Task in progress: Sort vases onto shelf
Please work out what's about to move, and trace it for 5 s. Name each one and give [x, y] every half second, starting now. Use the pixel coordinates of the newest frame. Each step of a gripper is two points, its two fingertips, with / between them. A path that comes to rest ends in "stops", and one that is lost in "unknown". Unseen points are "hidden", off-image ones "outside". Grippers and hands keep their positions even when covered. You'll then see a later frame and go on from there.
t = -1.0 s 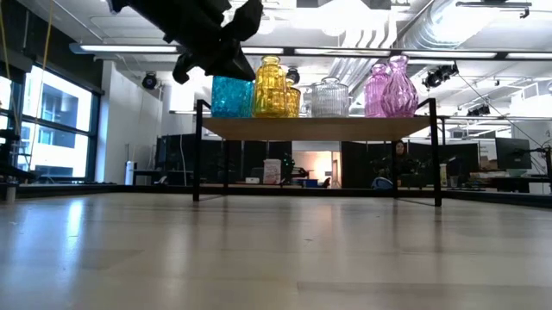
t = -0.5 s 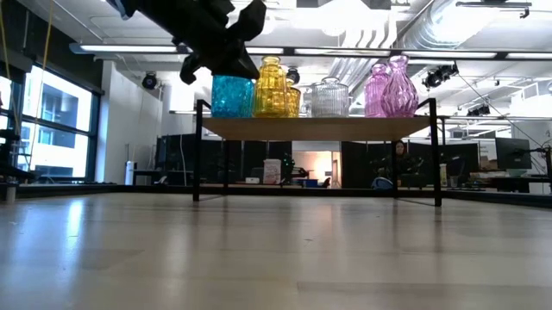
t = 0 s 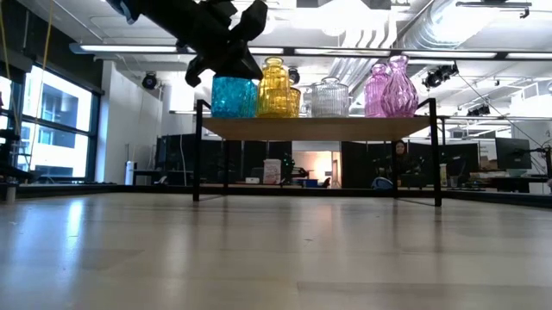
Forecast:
robot's left gripper: [263, 77]/[263, 77] [273, 79]/[273, 79] [270, 26]/[270, 26] [214, 6]/[214, 6] [175, 14]/[175, 14] [161, 5]/[161, 5] outside [146, 44]/[145, 44] [167, 71]/[167, 71] [145, 89]/[145, 89] [145, 106]/[145, 106]

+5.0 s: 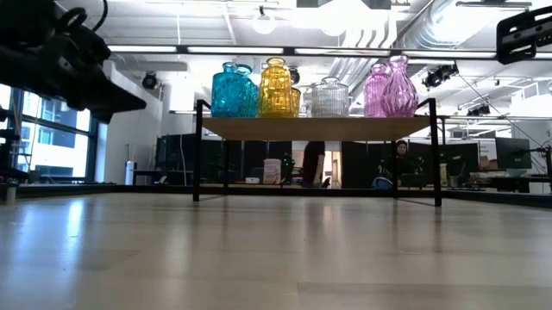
robot's left gripper: [145, 106]/[145, 106] [145, 108]/[145, 108] [145, 115]/[145, 115] [145, 117]/[145, 117] [145, 113]/[145, 113] [146, 76]/[145, 75] [145, 82]/[145, 82] stops
robot's right gripper: outside outside outside [464, 59]/[464, 59] [439, 74]/[439, 74] stops

